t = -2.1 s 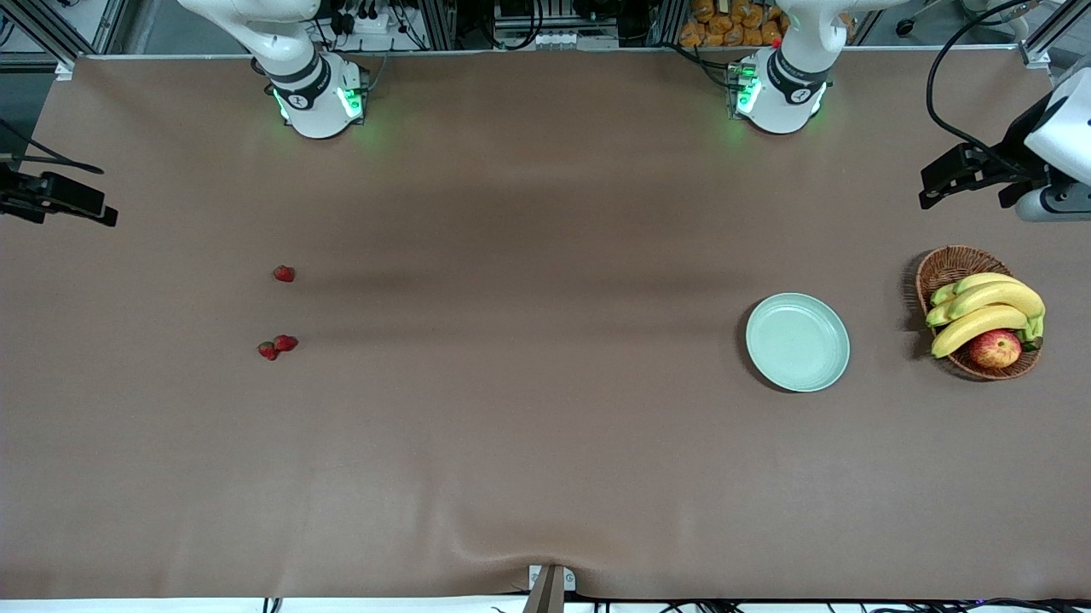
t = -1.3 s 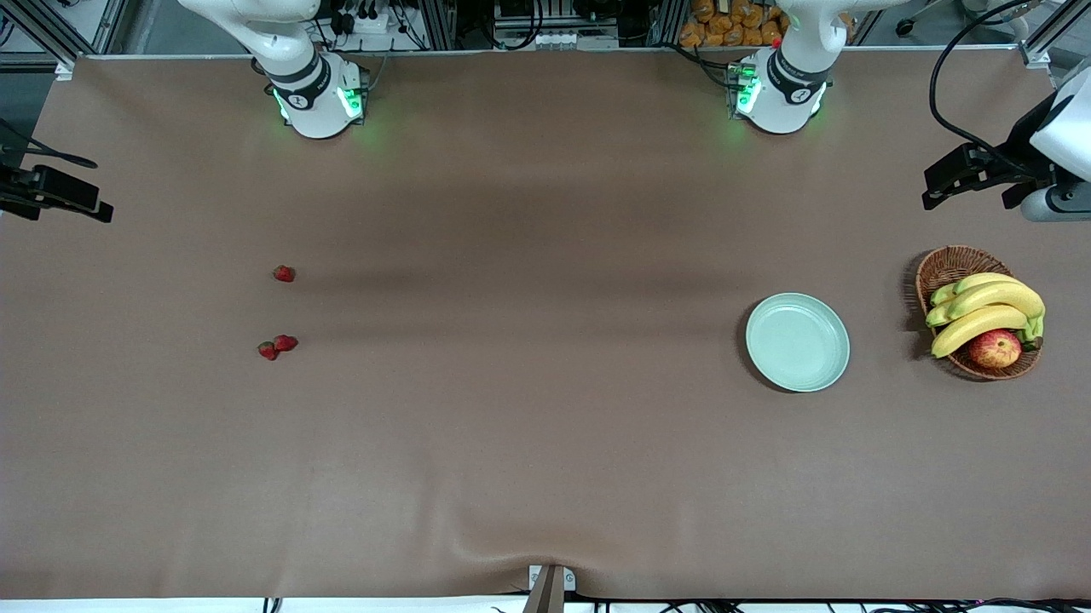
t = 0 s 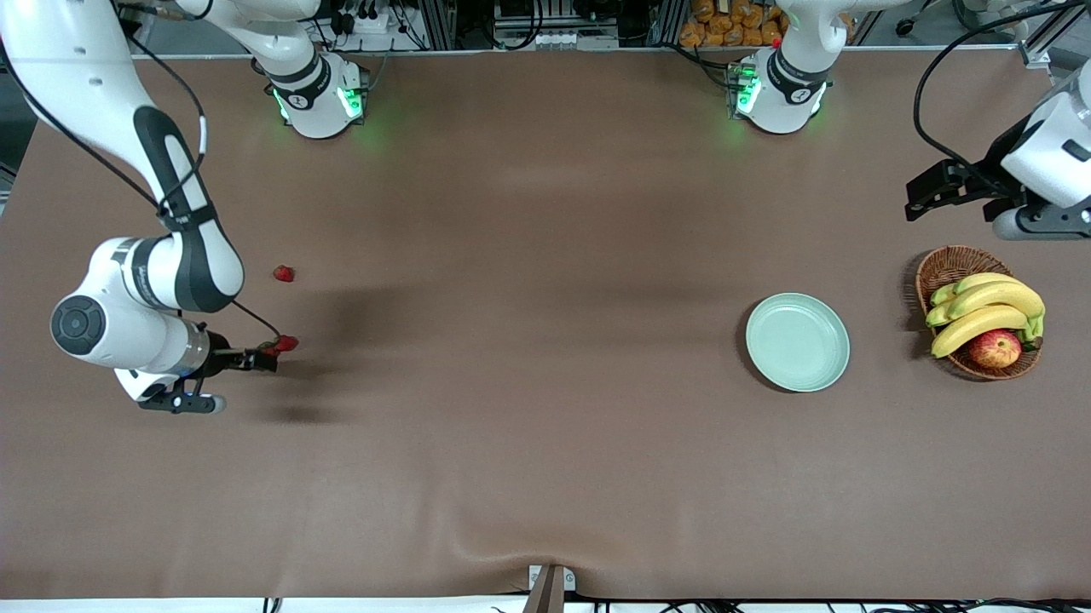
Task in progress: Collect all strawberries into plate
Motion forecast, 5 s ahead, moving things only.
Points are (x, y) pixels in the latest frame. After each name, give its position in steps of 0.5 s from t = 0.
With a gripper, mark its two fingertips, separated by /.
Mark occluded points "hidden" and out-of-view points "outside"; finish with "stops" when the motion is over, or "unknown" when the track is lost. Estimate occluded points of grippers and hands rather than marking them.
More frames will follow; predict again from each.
red strawberry: (268, 351) (268, 351) (268, 351) (268, 351) hidden hidden hidden hidden (600, 332) (597, 337) hidden
robot's left gripper: (910, 216)/(981, 215) (885, 224)/(955, 226) (884, 225)/(953, 227) (885, 225)/(954, 227) (886, 225)/(955, 227) (887, 231)/(956, 233) (848, 251)/(911, 256) (754, 293)/(810, 302) (666, 314)/(716, 320) (630, 329)/(678, 330) (597, 350)/(639, 334)
robot's right gripper: (227, 363)/(271, 365) (237, 357)/(271, 378) (248, 351)/(275, 369) (256, 346)/(276, 359) (253, 361)/(265, 368) (335, 388)/(348, 393) (515, 342)/(529, 344) (580, 322)/(593, 323) (580, 320)/(609, 323) (496, 364)/(530, 377) (324, 367)/(357, 377)

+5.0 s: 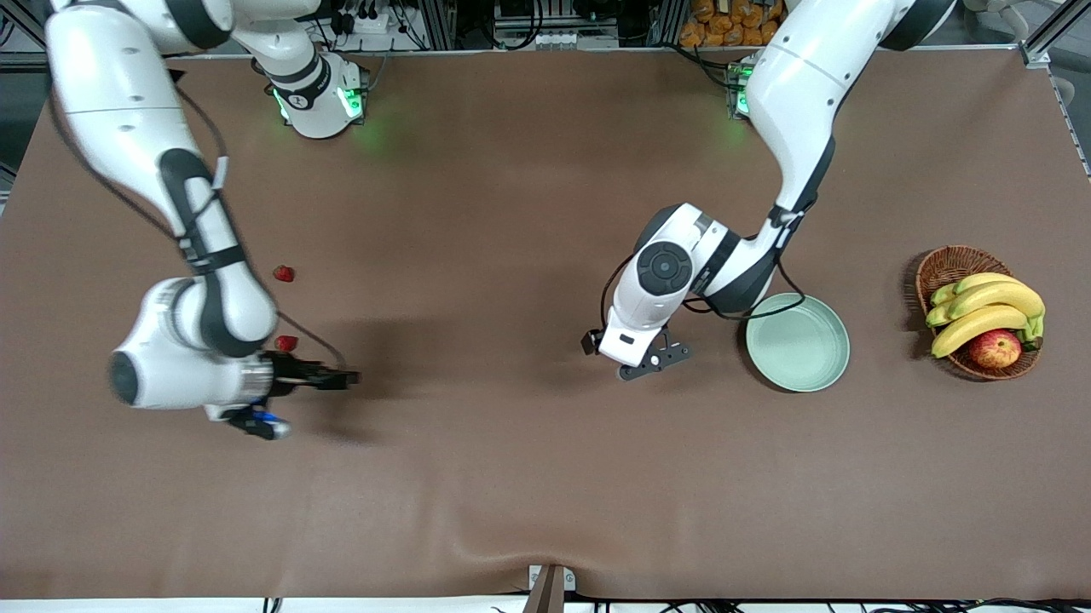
red strawberry: (285, 342) (285, 342) (285, 342) (285, 342) (284, 346) (318, 361) (461, 353) (590, 335) (594, 335) (595, 335) hidden
robot's left gripper: (597, 351)/(638, 334) (593, 350)/(623, 321) (591, 344)/(612, 319) (594, 350)/(603, 339) (674, 353)/(685, 341) (768, 347)/(782, 340) (783, 354)/(812, 344) (710, 354)/(752, 334) (648, 349)/(687, 326) (592, 345)/(624, 317) (583, 349)/(612, 320)
robot's right gripper: (318, 367)/(351, 376) (250, 365)/(291, 367) (257, 352)/(291, 353) (268, 347)/(290, 347) (274, 345)/(291, 345) (295, 371)/(310, 370) (497, 353)/(510, 360) (584, 331)/(593, 339) (538, 350)/(559, 376) (410, 335)/(443, 353) (282, 311)/(325, 316)

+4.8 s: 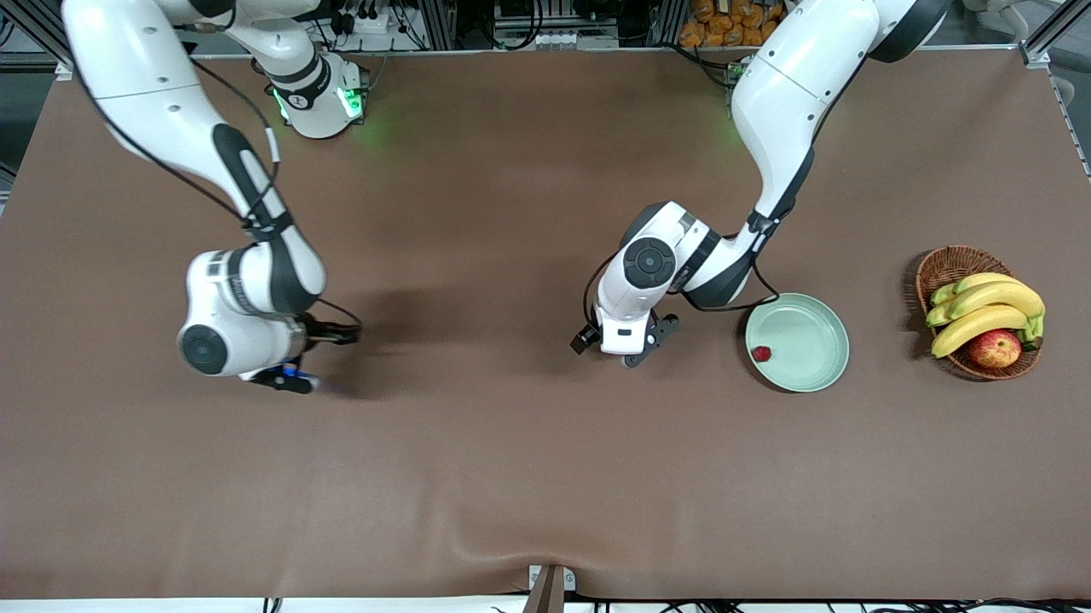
red strawberry: hidden (283, 274) (283, 274) hidden hidden hidden hidden hidden hidden (595, 337) hidden
robot's left gripper: (583, 345)/(613, 316) (582, 344)/(605, 322) (594, 351)/(606, 341) (685, 344)/(701, 336) (784, 328)/(800, 324) (808, 333)/(828, 329) (785, 345)/(829, 333) (716, 348)/(756, 327) (677, 352)/(712, 325) (622, 353)/(658, 327) (583, 351)/(619, 332)
robot's right gripper: (314, 320)/(355, 329) (261, 296)/(304, 298) (253, 275)/(295, 276) (264, 270)/(294, 269) (274, 269)/(290, 268) (330, 312)/(344, 314) (523, 315)/(534, 321) (596, 318)/(607, 326) (558, 339)/(581, 363) (434, 347)/(460, 371) (262, 322)/(305, 340)

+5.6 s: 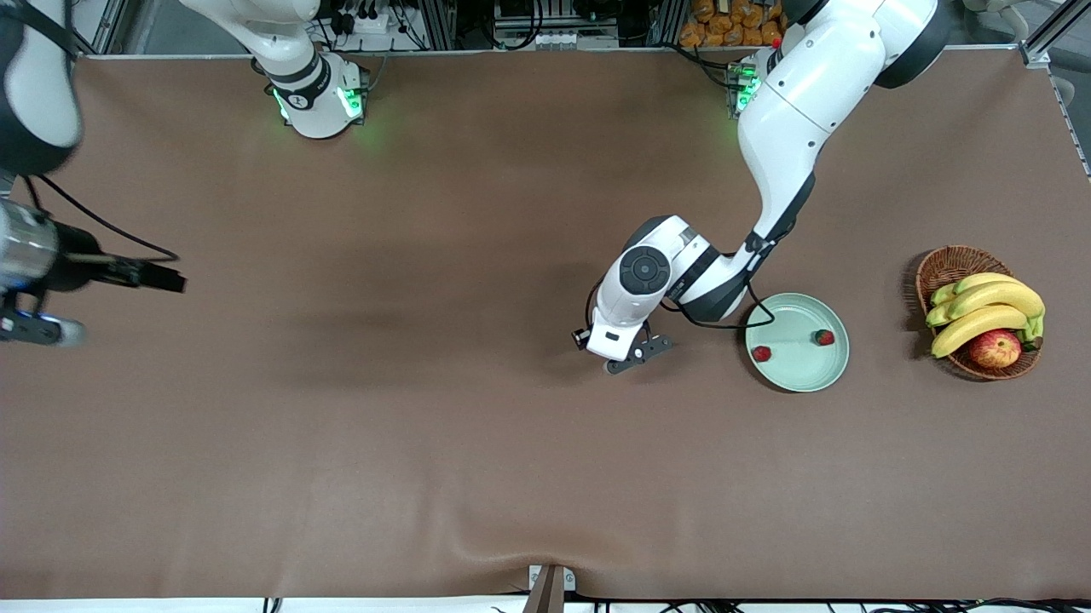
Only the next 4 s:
robot's left gripper: (587, 345)/(611, 333) (591, 345)/(604, 339) (656, 362)/(671, 356) (764, 350)/(780, 348) (785, 354)/(819, 350) (805, 334)/(864, 329) (852, 274)/(921, 265) (898, 237)/(971, 230) (930, 219)/(1000, 216)
robot's right gripper: (120, 274)/(179, 283) (34, 247)/(99, 253) (30, 249)/(97, 253) (21, 246)/(91, 250) (28, 240)/(96, 244) (38, 238)/(104, 240) (34, 237)/(101, 240) stops

